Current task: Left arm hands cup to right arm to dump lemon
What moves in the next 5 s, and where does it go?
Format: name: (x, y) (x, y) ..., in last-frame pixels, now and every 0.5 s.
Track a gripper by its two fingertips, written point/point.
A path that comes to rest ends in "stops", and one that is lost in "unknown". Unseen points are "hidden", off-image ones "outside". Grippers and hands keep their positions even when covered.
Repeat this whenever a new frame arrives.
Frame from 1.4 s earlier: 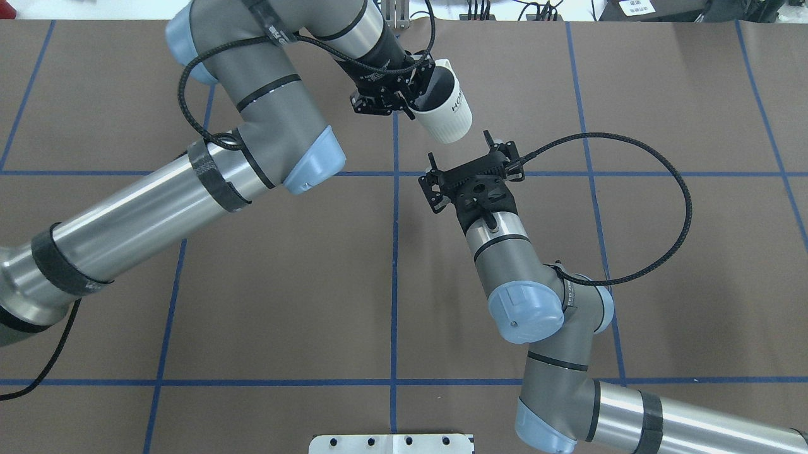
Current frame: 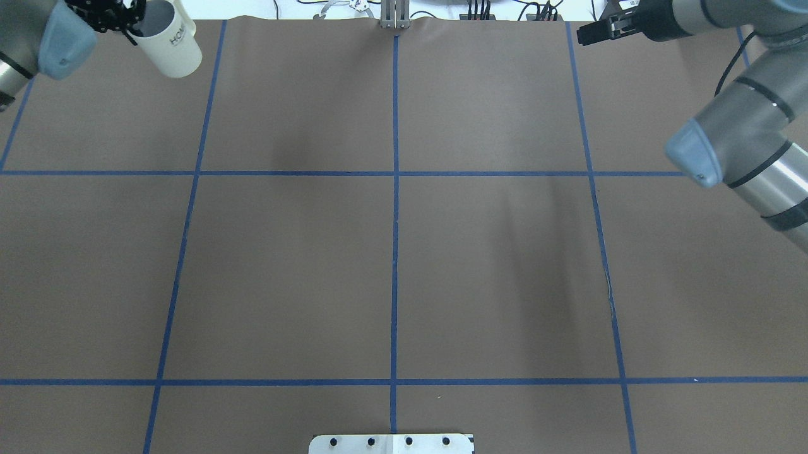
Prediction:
white HOME mug: (169, 39) (86, 110) (59, 176) (62, 218) (70, 237) stops
robot's left gripper: (141, 43)/(143, 42) (51, 115)/(54, 114) (26, 181)/(29, 181) (36, 222)/(39, 222) (44, 237)/(53, 236) (19, 237)/(64, 235) outside/(27, 196) outside outside outside outside
robot's right gripper: (577, 38)/(624, 22) (651, 56)/(697, 46) (709, 94)/(756, 84) (736, 131)/(784, 122) (743, 140)/(791, 131) (745, 142)/(794, 134) (754, 155)/(802, 147) (807, 159)/outside outside outside outside

